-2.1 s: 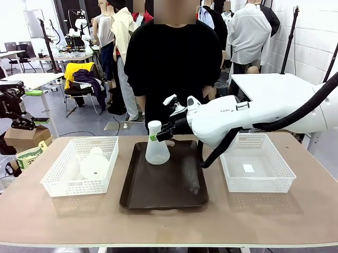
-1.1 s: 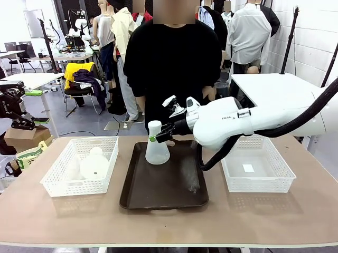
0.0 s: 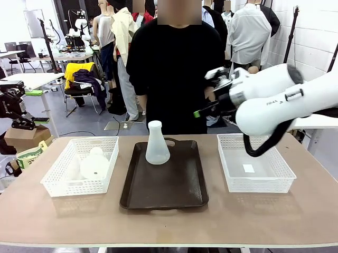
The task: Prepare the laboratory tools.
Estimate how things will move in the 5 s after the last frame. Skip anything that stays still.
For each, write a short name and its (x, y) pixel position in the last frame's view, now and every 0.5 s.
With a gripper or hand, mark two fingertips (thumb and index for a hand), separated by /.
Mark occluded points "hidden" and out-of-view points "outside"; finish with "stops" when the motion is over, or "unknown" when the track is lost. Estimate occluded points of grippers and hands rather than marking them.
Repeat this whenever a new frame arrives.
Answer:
hand on the left: outside outside outside (135, 128)/(129, 131) (117, 122)/(106, 127) (116, 123)/(102, 129) stops
robot's left gripper: (42, 95)/(48, 120) (42, 95)/(48, 120) (42, 95)/(48, 120) (42, 95)/(48, 120) (42, 95)/(48, 120) (42, 95)/(48, 120) (55, 86)/(55, 107) (81, 105)/(66, 116) (86, 132)/(64, 136) (91, 146)/(69, 151) (92, 146)/(69, 151)
robot's right gripper: (212, 106)/(197, 114) (249, 109)/(229, 113) (262, 109)/(241, 111) (261, 112)/(241, 114) stops

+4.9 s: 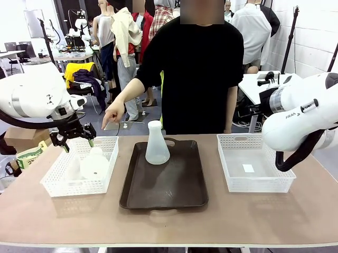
large translucent conical flask: (95, 164) (95, 164) (95, 164) (95, 164) (96, 164) (97, 163) (97, 163) (97, 163) (97, 163) (95, 160) (85, 146)
hand on the left: (116, 123)/(102, 129) (117, 122)/(103, 128) (118, 121)/(107, 125) (121, 120)/(114, 120) (140, 126)/(135, 128) (160, 133)/(156, 137) (160, 133)/(156, 137) (160, 133)/(156, 137) (162, 133)/(158, 137) (163, 133)/(159, 137) (165, 133)/(160, 137)
hand on the right: (224, 133)/(227, 137) (224, 133)/(226, 137) (222, 133)/(225, 136) (221, 132)/(224, 136) (222, 132)/(224, 136) (222, 132)/(224, 136) (221, 132)/(224, 136) (221, 132)/(224, 136) (222, 132)/(225, 136) (223, 132)/(226, 136) (218, 127)/(220, 130)
robot's left gripper: (92, 146)/(69, 151) (97, 143)/(75, 149) (103, 151)/(81, 156) (105, 152)/(84, 157) (105, 154)/(87, 158) (102, 155)/(90, 158) (102, 155)/(90, 158) (102, 155)/(90, 158) (102, 155)/(90, 158) (102, 153)/(91, 155) (96, 136)/(84, 137)

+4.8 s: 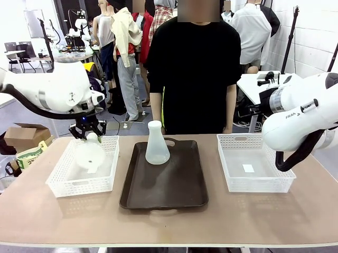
large translucent conical flask: (90, 152) (78, 136) (76, 135) (77, 135) (96, 130) (105, 128) (106, 130) (124, 154) (137, 161) (143, 157) (153, 161)
hand on the left: (164, 133)/(160, 137) (165, 133)/(161, 137) (165, 133)/(161, 137) (160, 133)/(157, 137) (152, 134)/(148, 138) (148, 135)/(144, 139) stops
hand on the right: (223, 132)/(226, 136) (211, 118)/(212, 121) (186, 127)/(183, 137) (185, 127)/(184, 144) (182, 128)/(181, 148) (181, 128)/(180, 150) (182, 128)/(181, 149) (183, 127)/(181, 148) (184, 125)/(182, 146) (184, 124)/(182, 144) (188, 120)/(184, 138)
robot's left gripper: (99, 141)/(87, 143) (97, 126)/(85, 127) (97, 124)/(85, 126) (98, 124)/(86, 125) (123, 118)/(114, 121) (128, 111)/(128, 113) (129, 111)/(128, 113) (143, 143)/(148, 141) (149, 141)/(156, 136) (150, 141)/(157, 135) (159, 146)/(165, 139)

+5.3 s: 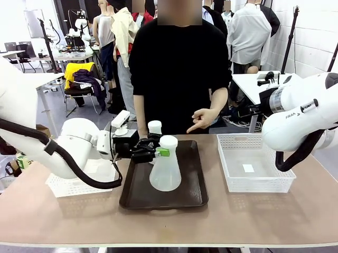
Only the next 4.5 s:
hand on the right: (193, 117)/(187, 132) (199, 126)/(199, 130) (211, 134)/(213, 138) outside outside outside outside outside outside outside
robot's left gripper: (169, 153)/(174, 144) (173, 150)/(176, 140) (172, 153)/(174, 144) (169, 153)/(171, 142) (166, 155)/(168, 142) stops

